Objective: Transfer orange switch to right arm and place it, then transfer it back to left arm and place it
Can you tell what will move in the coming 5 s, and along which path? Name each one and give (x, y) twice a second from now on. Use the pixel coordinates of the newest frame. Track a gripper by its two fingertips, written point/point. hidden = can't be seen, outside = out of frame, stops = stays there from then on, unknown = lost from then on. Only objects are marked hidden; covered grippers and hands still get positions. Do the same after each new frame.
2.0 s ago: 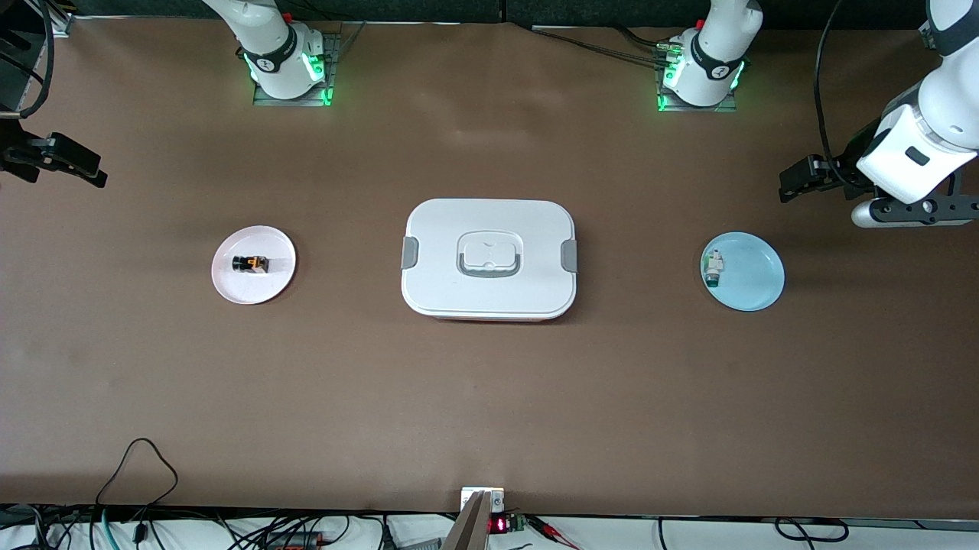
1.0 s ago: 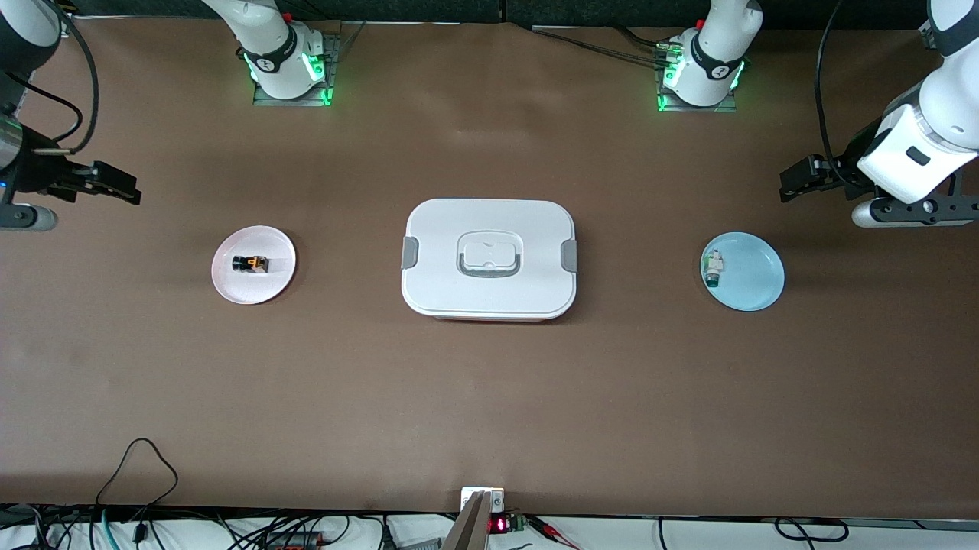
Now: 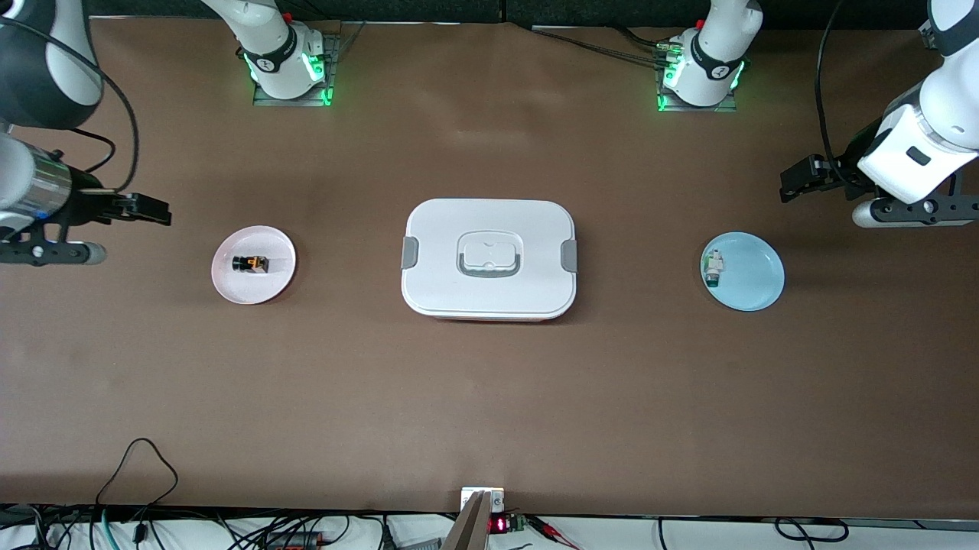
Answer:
orange and black switch: (251, 264) (251, 264) (251, 264) (251, 264) (251, 264) (251, 264) (251, 264) (251, 264) (251, 263) (241, 256) (233, 240)
robot's right gripper: (113, 219)/(167, 220) (140, 245)/(191, 246) (168, 256)/(214, 258) (204, 261)/(246, 260) (216, 265)/(257, 263) (225, 267)/(266, 264) (227, 265)/(267, 261) (229, 263)/(269, 259) (235, 262)/(265, 259) (223, 260)/(255, 257) (211, 241)/(250, 236)

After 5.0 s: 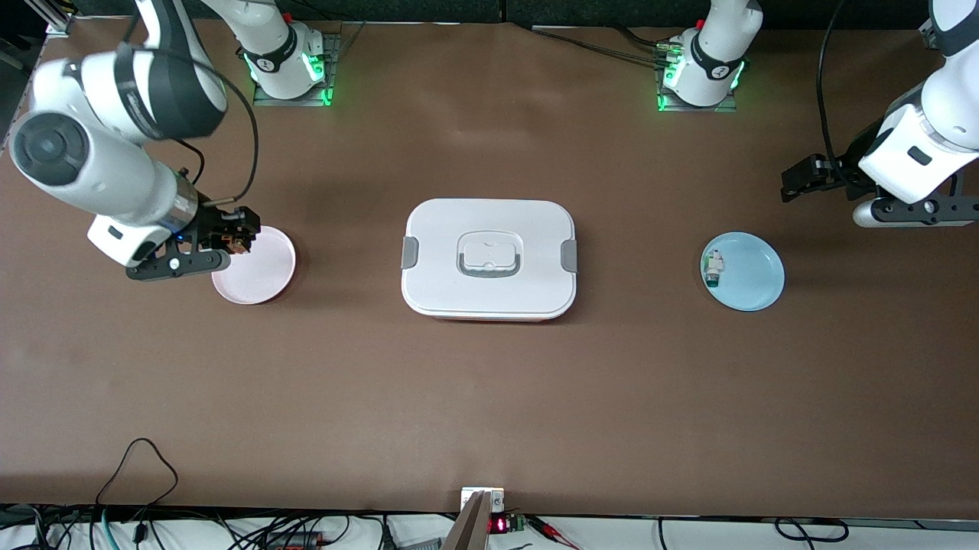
orange and black switch: (233, 240) (272, 230) (344, 212) (383, 212) (422, 222) (473, 214) (524, 201) (529, 205) (536, 205) stops
robot's left gripper: (784, 196)/(844, 195) (784, 196)/(844, 195) (779, 194)/(837, 194) (738, 160)/(775, 164) (676, 155)/(692, 151) (635, 192)/(639, 185) (583, 211)/(583, 213) (559, 202)/(560, 209) (528, 191)/(532, 198) (523, 181)/(526, 185) (540, 181)/(541, 183)
robot's right gripper: (211, 241)/(250, 236) (252, 237)/(291, 222) (330, 230)/(360, 196) (381, 233)/(396, 188) (429, 246)/(431, 200) (487, 236)/(487, 189) (536, 224)/(539, 177) (539, 227)/(542, 180) (546, 226)/(549, 180) stops

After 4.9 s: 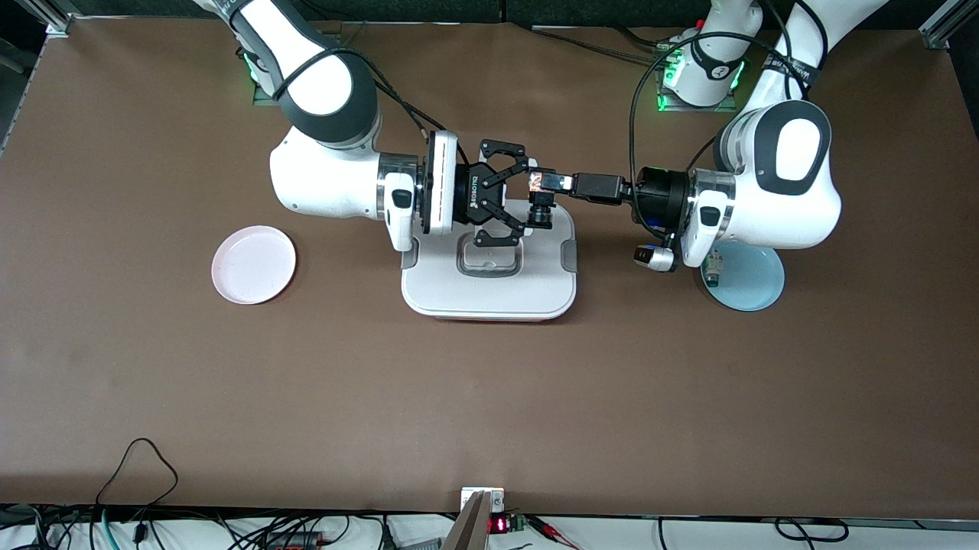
orange and black switch: (541, 200) (541, 200) (546, 197) (576, 203) (625, 212) (674, 233) (712, 257) (743, 271) stops
robot's left gripper: (540, 181)/(541, 183) (541, 181)/(541, 183) (542, 179)/(542, 182) (570, 185)/(575, 190) (629, 189)/(637, 200) (691, 211)/(696, 226) (730, 250)/(731, 266) (762, 270)/(761, 284) (766, 263)/(766, 277) (756, 269)/(756, 283) (757, 268)/(757, 282)
robot's right gripper: (551, 223)/(554, 176) (551, 223)/(555, 176) (542, 235)/(548, 173) (523, 253)/(531, 191) (411, 307)/(429, 252) (330, 310)/(355, 265) (271, 265)/(311, 241) (205, 220)/(257, 214) (95, 208)/(159, 211) (48, 205)/(110, 216) (50, 201)/(112, 209)

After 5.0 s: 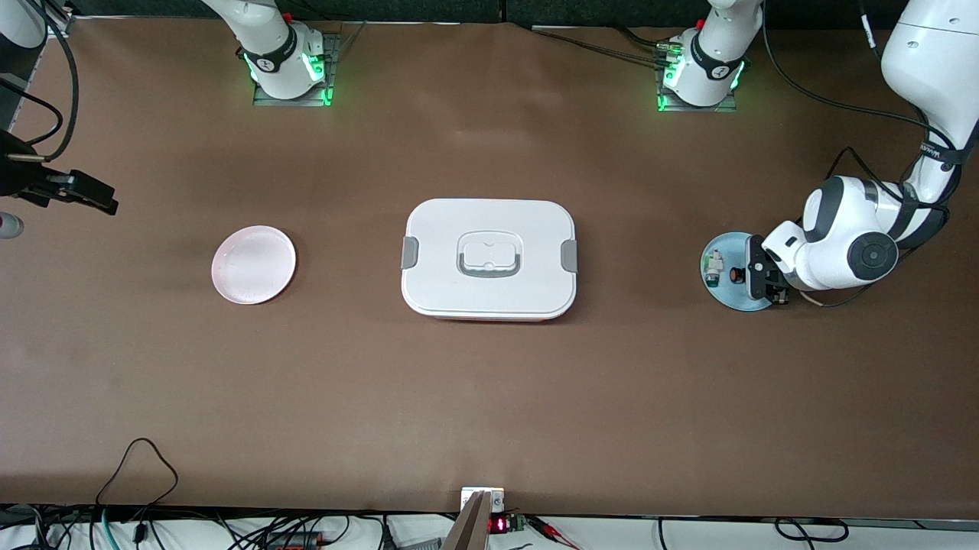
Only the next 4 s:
robot's left gripper: (757, 268)/(757, 282) (758, 268)/(758, 282) (764, 261)/(765, 289) (765, 249)/(779, 289) (774, 232)/(811, 260) (788, 191)/(840, 199) (809, 170)/(867, 172) (796, 177)/(855, 179) (819, 188)/(884, 200)
robot's right gripper: (50, 201)/(112, 209) (57, 187)/(118, 193) (50, 180)/(113, 186) (49, 180)/(112, 186) (54, 170)/(116, 177) stops

